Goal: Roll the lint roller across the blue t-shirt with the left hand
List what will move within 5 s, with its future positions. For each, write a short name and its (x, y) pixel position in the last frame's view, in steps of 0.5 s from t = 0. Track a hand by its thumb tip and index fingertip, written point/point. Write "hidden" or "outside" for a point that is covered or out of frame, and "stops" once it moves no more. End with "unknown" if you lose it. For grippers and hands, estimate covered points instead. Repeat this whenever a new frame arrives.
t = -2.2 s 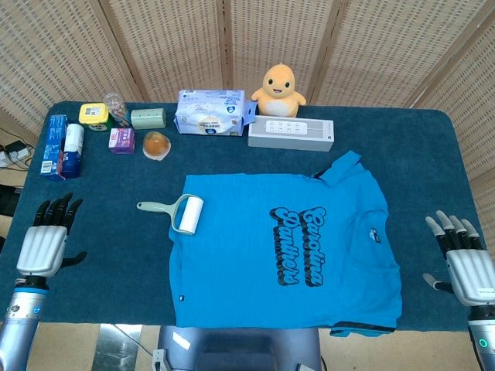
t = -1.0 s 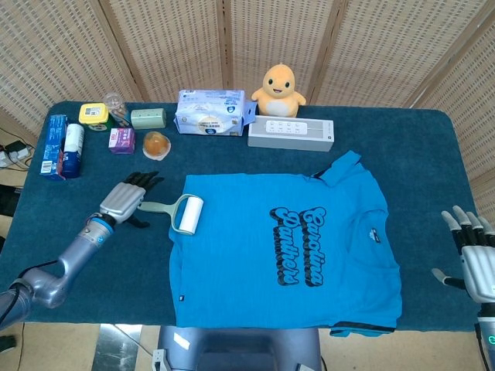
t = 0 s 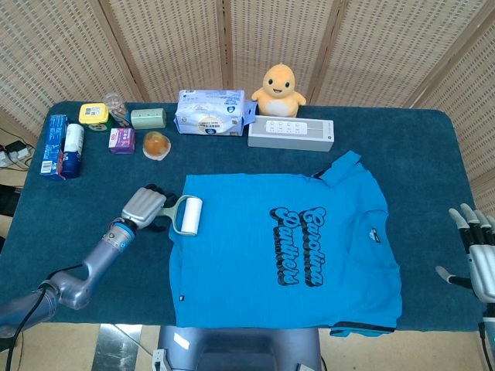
green lint roller: (177, 214) (176, 216) (178, 216) (177, 216) (179, 215) (171, 213) (180, 213) (189, 212) (201, 213) (214, 215) (226, 217)
left robot hand: (165, 229)/(176, 197) (165, 223)/(173, 203) (166, 219)/(173, 205) (166, 220)/(175, 206) (169, 216)/(177, 202) (160, 215)/(169, 200) (170, 215)/(178, 201) (179, 215)/(186, 202) (192, 216)/(199, 203) (205, 218)/(212, 204) (217, 220)/(224, 206)
right robot hand: (436, 267)/(450, 209) (437, 267)/(452, 209) (438, 266)/(453, 208) (438, 266)/(453, 208) (439, 266)/(456, 208) (439, 266)/(456, 208) (439, 266)/(457, 207) (442, 265)/(462, 206) (444, 264)/(465, 205) stops

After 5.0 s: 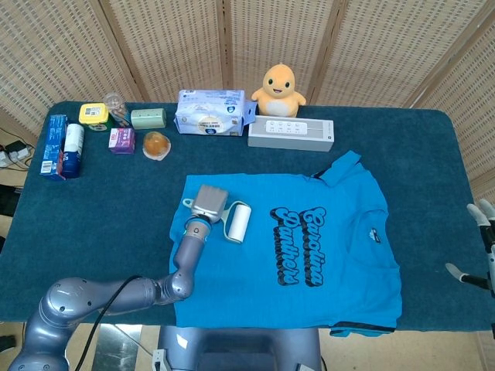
green lint roller: (226, 217) (239, 220) (246, 222) (242, 221) (226, 217) (209, 213) (190, 209) (183, 206) (180, 203) (177, 204) (173, 205)
left robot hand: (217, 220)/(224, 206) (230, 224)/(238, 209) (237, 225)/(246, 211) (233, 224)/(241, 209) (217, 220)/(225, 206) (199, 216)/(206, 202) (181, 213)/(186, 198) (177, 210)/(181, 184) (178, 206)/(183, 165) (160, 212)/(169, 164) (133, 223)/(140, 173)
right robot hand: (446, 264)/(468, 205) (447, 263)/(470, 204) (448, 263)/(470, 204) (447, 264)/(469, 204) (445, 264)/(467, 205) (444, 264)/(465, 205) (443, 265)/(463, 206) (442, 265)/(461, 206) (441, 266)/(460, 206) (437, 268)/(454, 208) (432, 271)/(448, 211)

